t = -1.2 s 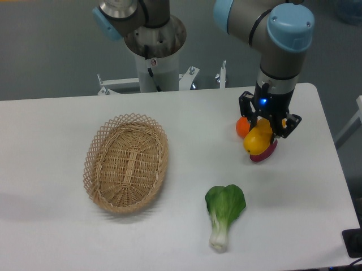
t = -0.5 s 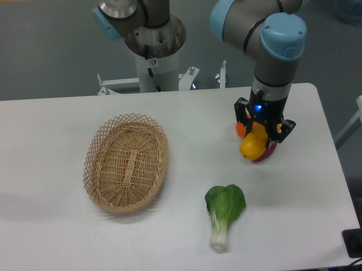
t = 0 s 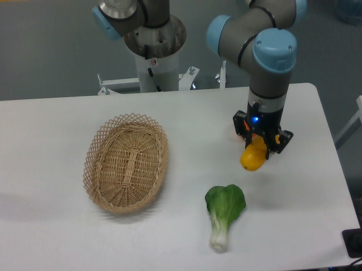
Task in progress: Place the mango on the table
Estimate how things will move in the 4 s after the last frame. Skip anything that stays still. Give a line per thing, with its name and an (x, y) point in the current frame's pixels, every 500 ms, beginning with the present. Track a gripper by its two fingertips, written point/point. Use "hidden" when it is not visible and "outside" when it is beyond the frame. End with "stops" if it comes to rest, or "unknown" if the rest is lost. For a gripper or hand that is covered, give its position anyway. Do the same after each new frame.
yellow mango: (255, 153) (260, 170) (265, 188) (269, 205) (267, 208) stops
gripper: (264, 154)/(250, 147) (274, 180)/(260, 174) (286, 206)/(273, 199) (281, 208)/(268, 200) (281, 208)/(263, 197) (286, 209)/(258, 192) (293, 201)/(263, 185) (301, 152)/(267, 138) (330, 110)/(295, 94)

